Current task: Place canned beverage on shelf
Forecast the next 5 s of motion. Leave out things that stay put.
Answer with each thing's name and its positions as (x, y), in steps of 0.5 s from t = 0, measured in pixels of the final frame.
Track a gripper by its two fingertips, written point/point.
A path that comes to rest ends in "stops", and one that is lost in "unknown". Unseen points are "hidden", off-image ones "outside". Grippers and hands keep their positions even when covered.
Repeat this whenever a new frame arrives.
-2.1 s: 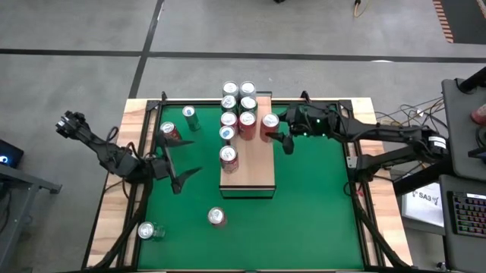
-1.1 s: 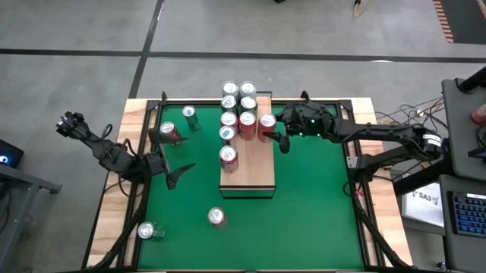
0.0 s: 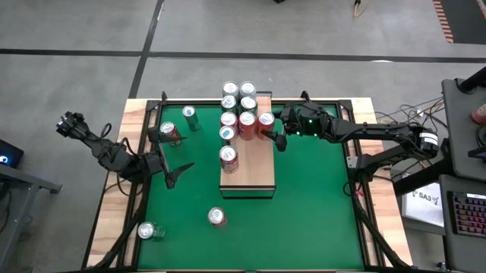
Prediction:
robot's left gripper: (187, 138)/(194, 162) (188, 139)/(195, 163) (196, 151)/(199, 176) (205, 177)/(204, 202) (207, 191)/(205, 216) (208, 192)/(206, 218) (207, 189)/(204, 214) (202, 164)/(201, 189) (192, 151)/(193, 176) stops
robot's right gripper: (260, 131)/(265, 116) (260, 128)/(265, 112) (258, 124)/(263, 107) (261, 154)/(260, 133) (268, 170)/(273, 155) (302, 143)/(319, 138) (316, 122)/(334, 120) (317, 119)/(335, 117) (318, 114)/(335, 111) (317, 117)/(334, 114) (318, 124)/(330, 121)

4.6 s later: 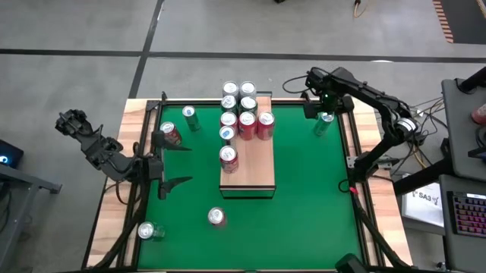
slim blue and silver can: (323, 124) (321, 120) (312, 130) (293, 159) (273, 188) (248, 200) (240, 212) (238, 211) (237, 210) (228, 207) (218, 203)
robot's left gripper: (192, 150)/(193, 176) (194, 153)/(195, 178) (202, 166)/(199, 192) (206, 169)/(204, 195) (221, 181)/(219, 208) (238, 196)/(237, 221) (241, 199)/(241, 225) (241, 204)/(241, 220) (240, 204)/(239, 218) (231, 205)/(230, 220) (214, 191)/(213, 206)
robot's right gripper: (317, 119)/(333, 116) (319, 123)/(329, 121) (312, 116)/(322, 113) (300, 143)/(308, 138) (279, 192)/(285, 183) (254, 206)/(261, 195) (246, 220)/(252, 207) (244, 216)/(251, 204) (236, 220)/(244, 197) (238, 214)/(243, 187) (234, 218)/(238, 190)

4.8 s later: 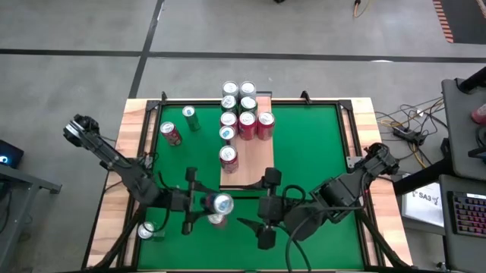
slim blue and silver can: (218, 203) (217, 202) (216, 200) (217, 197) (225, 185) (251, 160) (256, 151) (255, 148) stops
robot's left gripper: (220, 196)/(219, 211) (213, 191)/(212, 207) (215, 192)/(214, 207) (216, 187)/(216, 204) (215, 181)/(215, 204) (201, 167)/(202, 189) (195, 163)/(196, 184) (186, 153)/(189, 175) (186, 147)/(190, 168) stops
robot's right gripper: (237, 216)/(241, 188) (221, 215)/(226, 189) (208, 214)/(211, 186) (205, 203)/(206, 186) (210, 196)/(211, 180) (241, 158)/(247, 146) (249, 149)/(258, 140) (245, 147)/(254, 138) stops

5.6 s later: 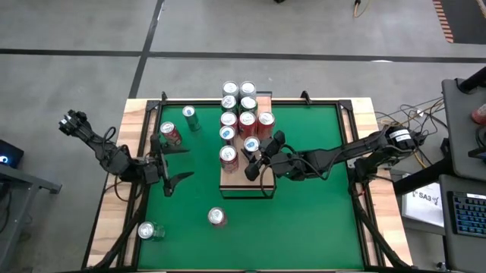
slim blue and silver can: (251, 150) (252, 150) (252, 150) (252, 150) (252, 150) (251, 148) (250, 145) (248, 142) (246, 140) stops
robot's right gripper: (242, 148)/(250, 140) (243, 149)/(250, 140) (242, 151)/(252, 139) (244, 146)/(256, 133) (250, 164)/(255, 154) (256, 151)/(256, 150) (257, 144)/(257, 144) (254, 146)/(254, 146) (251, 144)/(251, 144) (251, 142)/(251, 142) (253, 149)/(253, 149)

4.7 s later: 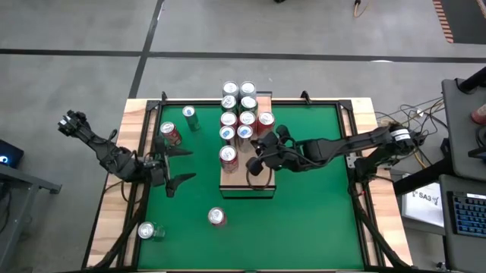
robot's left gripper: (193, 154)/(196, 173) (184, 137)/(194, 155) (198, 170)/(194, 191) (201, 203)/(197, 223) (199, 216)/(196, 236) (201, 215)/(197, 234) (197, 213)/(193, 231) (198, 209)/(195, 227) (200, 210)/(196, 228) (205, 210)/(203, 229) (208, 211)/(206, 230)
robot's right gripper: (251, 142)/(251, 142) (254, 152)/(254, 152) (254, 174)/(254, 174) (252, 206)/(252, 206) (239, 223)/(239, 223) (218, 228)/(218, 227) (210, 235)/(213, 220) (217, 232)/(223, 215) (224, 231)/(230, 216) (225, 228)/(231, 213) (221, 229)/(227, 215)

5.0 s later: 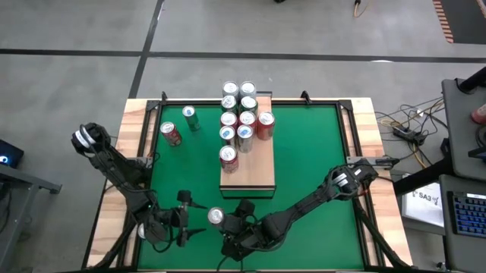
red and silver can: (217, 218) (216, 218) (212, 223) (208, 225) (206, 225) (207, 224) (209, 221) (230, 199) (256, 171) (256, 165) (251, 164)
robot's left gripper: (208, 211)/(206, 230) (208, 214)/(205, 233) (208, 215)/(204, 234) (207, 216)/(203, 235) (207, 216)/(203, 235) (198, 218)/(193, 237) (194, 209)/(191, 228) (194, 202)/(194, 220) (203, 192)/(203, 209) (202, 183)/(201, 203) (186, 165)/(188, 186)
robot's right gripper: (221, 229)/(227, 215) (217, 225)/(223, 212) (214, 231)/(219, 215) (206, 233)/(212, 216) (204, 231)/(209, 215) (203, 235)/(207, 219) (204, 229)/(210, 212) (233, 192)/(243, 178) (256, 168)/(270, 157) (251, 165)/(265, 155) (244, 164)/(258, 155)

